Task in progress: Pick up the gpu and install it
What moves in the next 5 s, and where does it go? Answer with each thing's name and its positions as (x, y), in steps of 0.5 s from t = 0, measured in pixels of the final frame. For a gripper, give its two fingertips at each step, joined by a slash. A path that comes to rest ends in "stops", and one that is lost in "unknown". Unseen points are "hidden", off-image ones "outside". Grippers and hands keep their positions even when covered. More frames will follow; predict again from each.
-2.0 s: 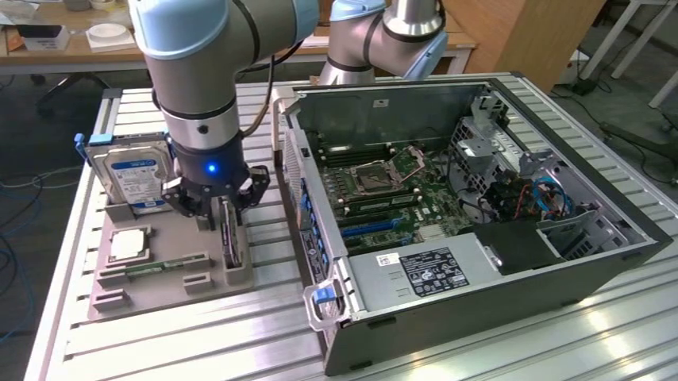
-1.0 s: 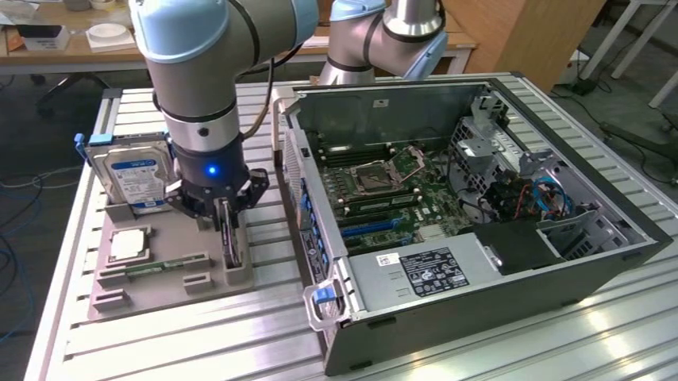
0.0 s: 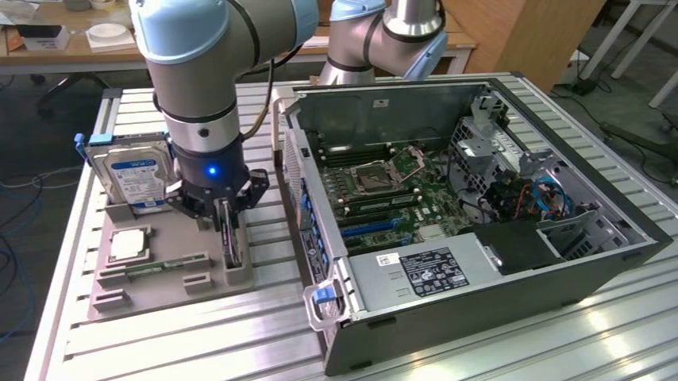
graphics card: (229, 230) (228, 230) (228, 230) (228, 230) (228, 230) (226, 224) (224, 215) (221, 204) (219, 194) (217, 182) (214, 170)
gripper: (236, 224)/(220, 227) (234, 224)/(222, 227) (234, 224)/(222, 227) (234, 224)/(222, 226) (234, 224)/(222, 226) (232, 219)/(221, 221) (231, 210)/(219, 212) (229, 200)/(216, 202) (227, 189)/(214, 191) (225, 178)/(211, 180) (222, 166)/(208, 168)

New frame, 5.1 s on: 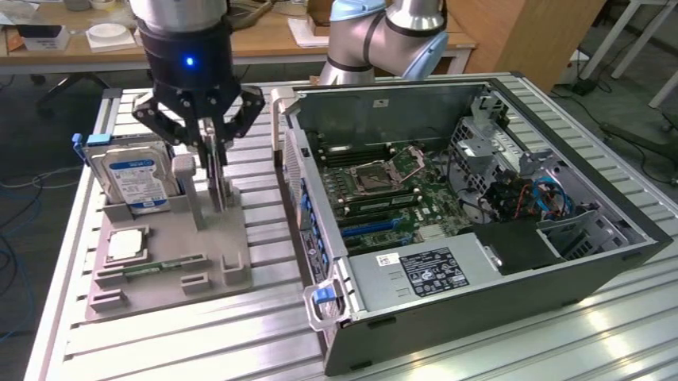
graphics card: (214, 167) (211, 151) (208, 135) (210, 122) (216, 112) (238, 111) (261, 111) (284, 110) (304, 109) (323, 109) (341, 109)
gripper: (222, 163)/(208, 165) (219, 150)/(205, 152) (217, 136)/(201, 138) (214, 120)/(198, 122) (226, 117)/(210, 118) (246, 115)/(230, 116) (266, 113)/(251, 115) (285, 111)/(271, 113) (304, 110)/(290, 112) (322, 109)/(309, 111) (340, 109)/(327, 110)

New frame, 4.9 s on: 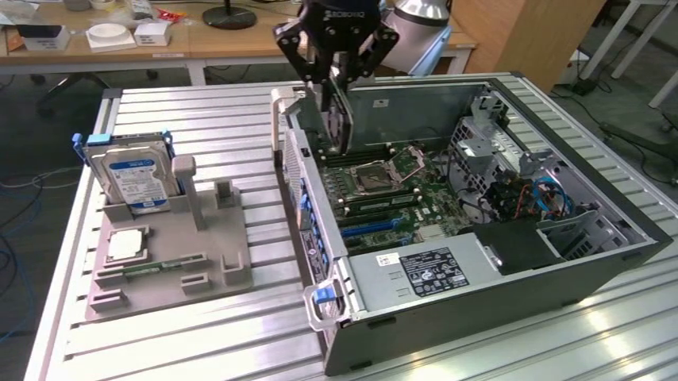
graphics card: (338, 109) (352, 109) (367, 108) (381, 108) (395, 107) (410, 107) (425, 106) (431, 106) stops
gripper: (336, 109)/(323, 110) (351, 109)/(338, 110) (364, 109)/(352, 110) (378, 108)/(366, 109) (392, 108)/(380, 109) (408, 107)/(396, 109) (423, 107)/(412, 108) (434, 106)/(423, 108) stops

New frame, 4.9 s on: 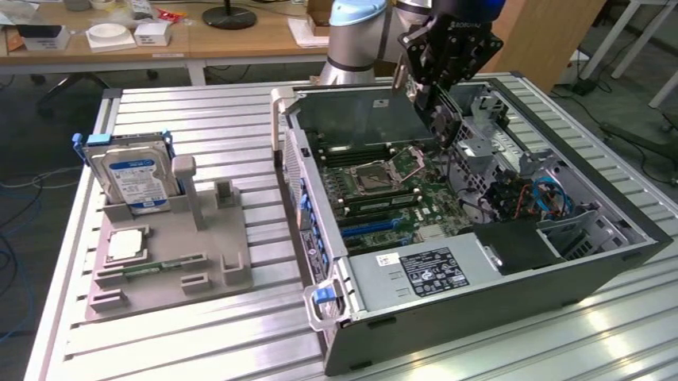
graphics card: (434, 106) (433, 105) (432, 105) (430, 104) (428, 104) (427, 103) (425, 103) stops

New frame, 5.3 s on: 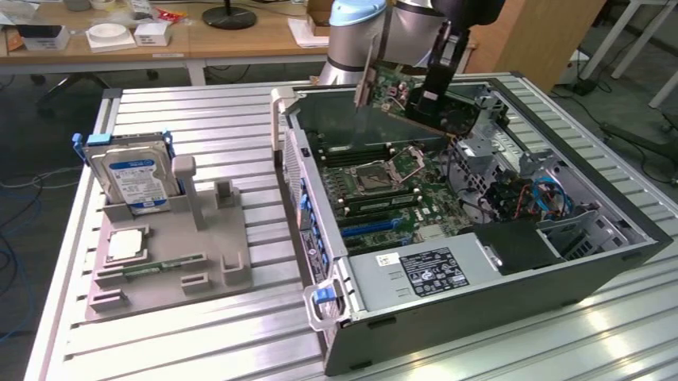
graphics card: (420, 103) (419, 103) (418, 103) (417, 104) (417, 104) (416, 105) (416, 106) (417, 108) (417, 111) stops

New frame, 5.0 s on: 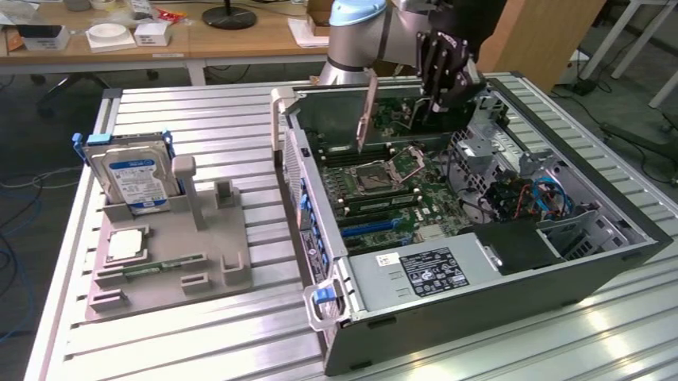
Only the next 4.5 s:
graphics card: (417, 116) (416, 123) (415, 126) (413, 130) (409, 134) (403, 141) (401, 145) (400, 150) (398, 155) (397, 160)
gripper: (423, 117)/(428, 125) (422, 123)/(427, 131) (421, 124)/(425, 132) (419, 128)/(423, 136) (415, 134)/(419, 141) (408, 140)/(412, 148) (407, 144)/(411, 152) (405, 148)/(409, 156) (402, 154)/(407, 162) (403, 159)/(408, 166)

